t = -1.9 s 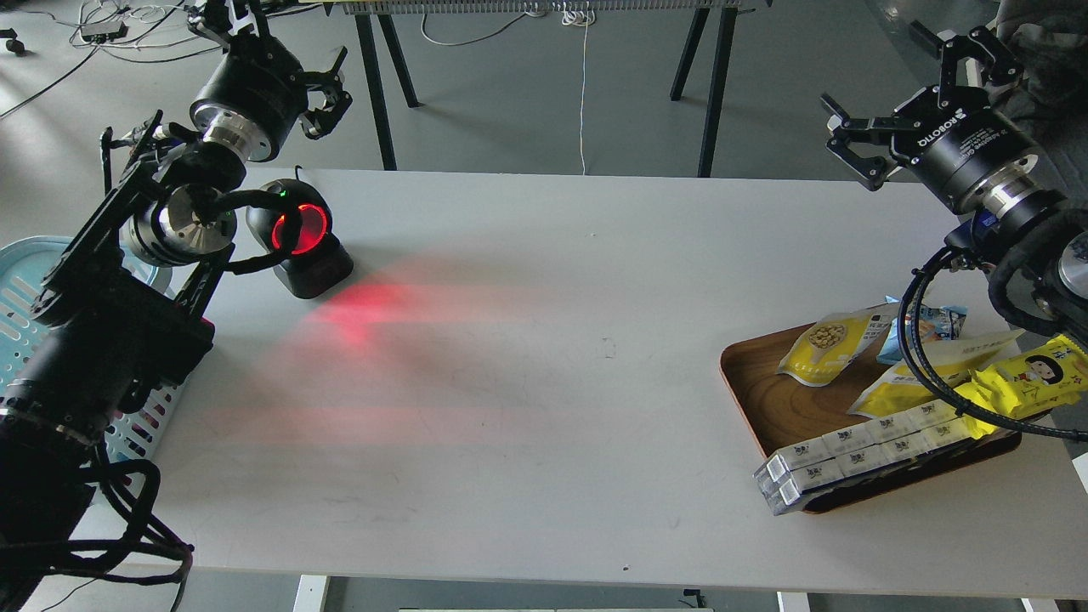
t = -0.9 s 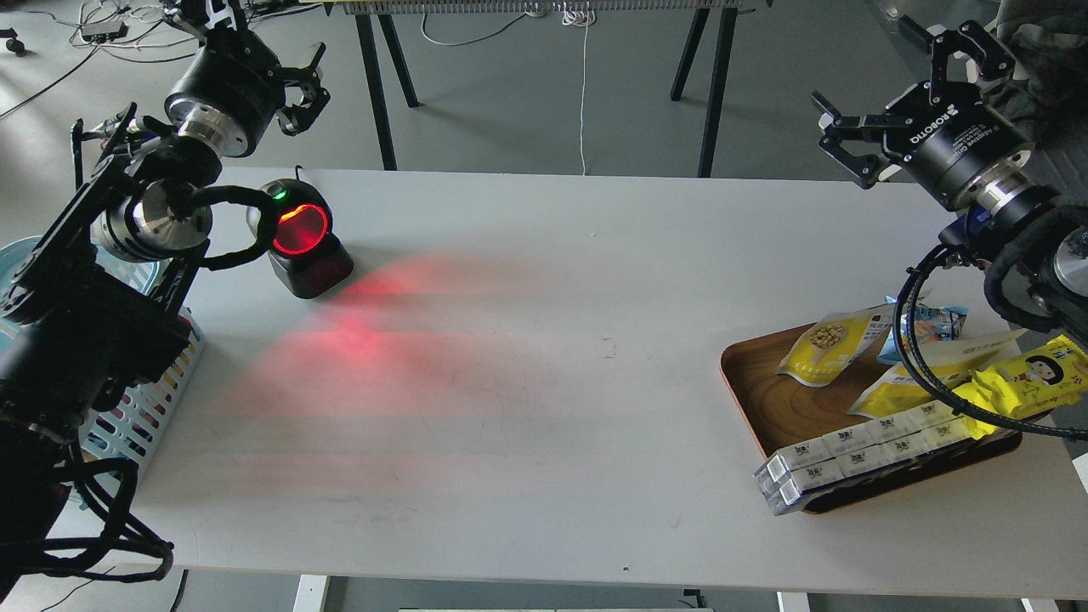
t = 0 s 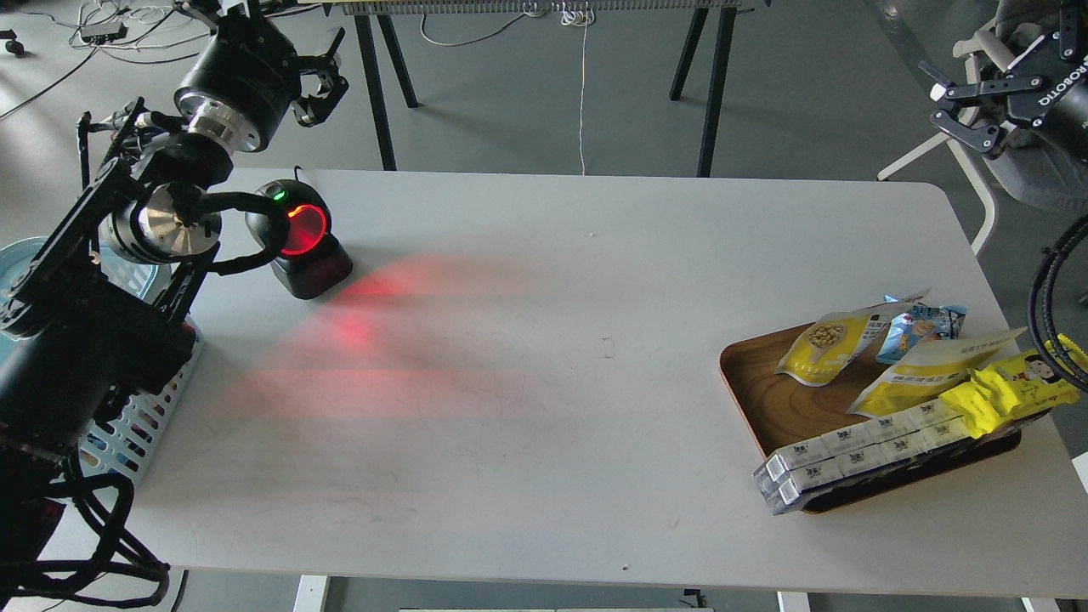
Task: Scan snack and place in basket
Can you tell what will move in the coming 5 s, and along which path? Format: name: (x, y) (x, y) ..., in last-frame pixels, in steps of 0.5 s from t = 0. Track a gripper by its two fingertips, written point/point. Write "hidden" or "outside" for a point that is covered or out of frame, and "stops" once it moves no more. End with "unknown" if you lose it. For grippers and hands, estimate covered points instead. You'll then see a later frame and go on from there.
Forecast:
yellow and white snack pouch: (838, 345) (838, 345) (838, 345) (838, 345) (838, 345) (838, 345) (838, 345) (821, 329) (801, 287) (718, 234) (586, 267)
robot's left gripper: outside/(351, 42) outside/(355, 40) outside/(357, 42) outside/(355, 52) outside/(355, 58) outside/(348, 67) outside/(350, 69) outside/(349, 70) outside/(352, 73) (292, 2)/(357, 75) (297, 1)/(362, 75)
robot's right gripper: outside/(925, 57) (847, 9)/(843, 112) (857, 157)/(900, 240) (863, 201)/(897, 284) (857, 226)/(881, 308) (853, 247)/(872, 327) (860, 287)/(864, 307) (846, 284)/(846, 284) (835, 242)/(835, 242) (751, 156)/(751, 156) (596, 208)/(596, 208)

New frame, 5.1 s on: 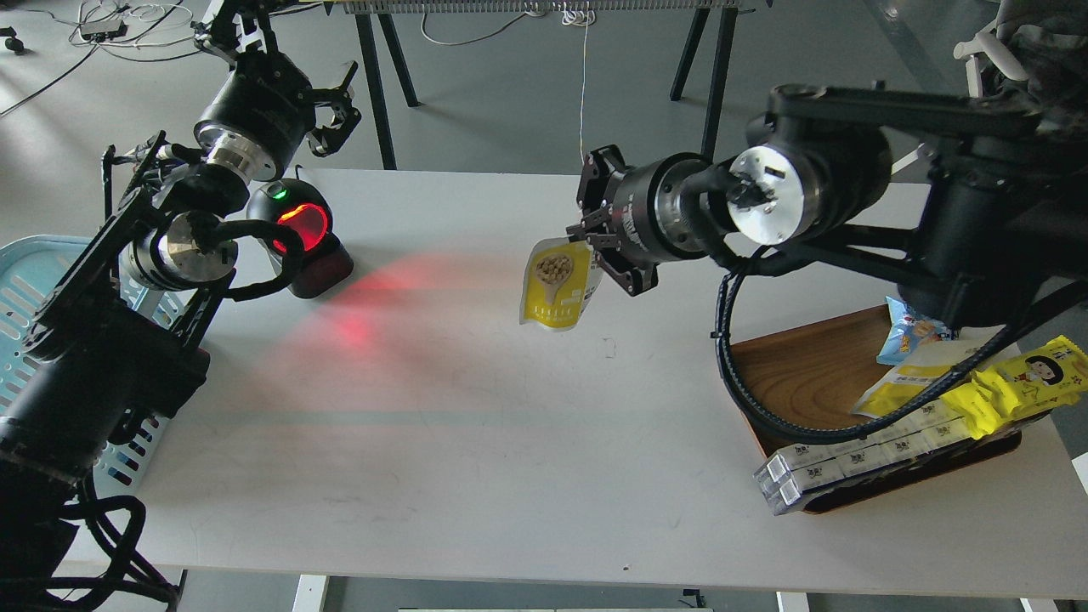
yellow and white snack pouch: (563, 280) (517, 316) stops
robot's left gripper: (296, 2)/(362, 75) (296, 3)/(361, 76) (295, 3)/(361, 76) outside/(317, 59) outside/(263, 41) outside/(147, 38) (368, 147)/(297, 115) (491, 226)/(429, 172) (545, 284)/(494, 219) (611, 259)/(559, 190) (569, 286)/(517, 228)
robot's right gripper: (577, 227)/(577, 227) (521, 277)/(521, 277) (506, 234)/(535, 310) (584, 127)/(600, 217) (851, 18)/(818, 113) (935, 66)/(879, 143) (930, 82)/(874, 157) (926, 91)/(872, 166) (914, 103)/(861, 176) (904, 108)/(853, 181) (885, 113)/(835, 185)

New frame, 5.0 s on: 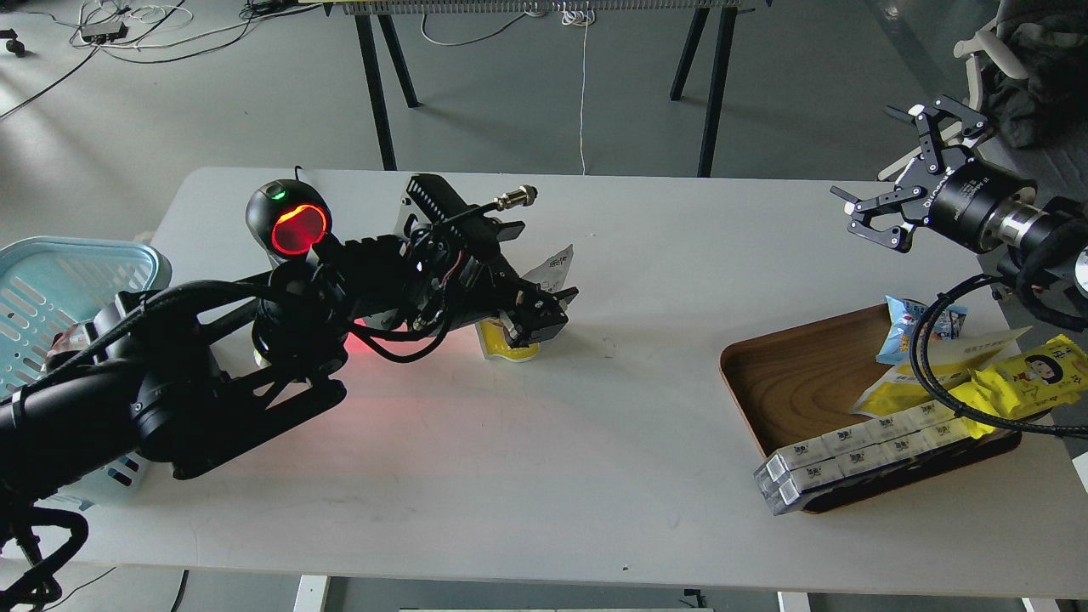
yellow and white snack pouch: (522, 313) (522, 313) (512, 309) (505, 294) (448, 288) (391, 283) (368, 267) (384, 246) (341, 197) (189, 131) (30, 171)
robot's left gripper: (564, 290)/(513, 234) (530, 291)/(515, 277) (508, 284)/(507, 284) (487, 264)/(487, 264) (422, 198)/(422, 198) (346, 231)/(345, 231) (347, 240)/(347, 239) (360, 210)/(359, 210) (311, 151)/(310, 151) (86, 30)/(84, 29) outside

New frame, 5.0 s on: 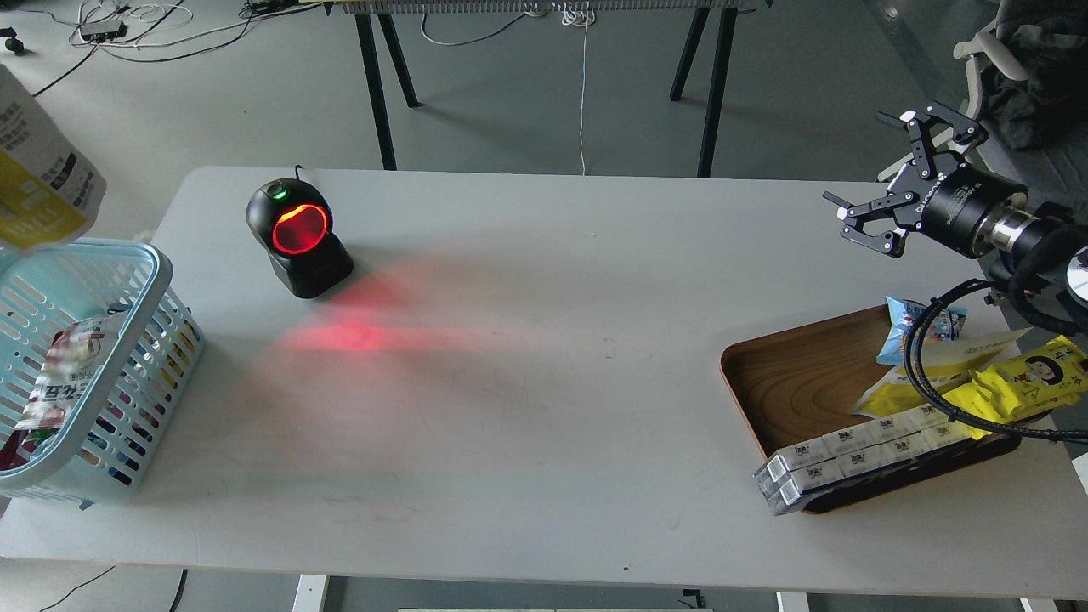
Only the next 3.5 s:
yellow and white snack pouch: (31, 167) (3, 295) (2, 394) (8, 418) (8, 418) hidden hidden hidden
robot's left gripper: outside outside outside outside outside outside outside/(343, 55) (291, 36)/(356, 101)
robot's right gripper: (876, 119)/(827, 190) (872, 121)/(824, 192) (871, 125)/(823, 196) (866, 128)/(819, 199) (860, 118)/(812, 190) (868, 92)/(816, 165) (895, 59)/(832, 144) (919, 79)/(852, 150)

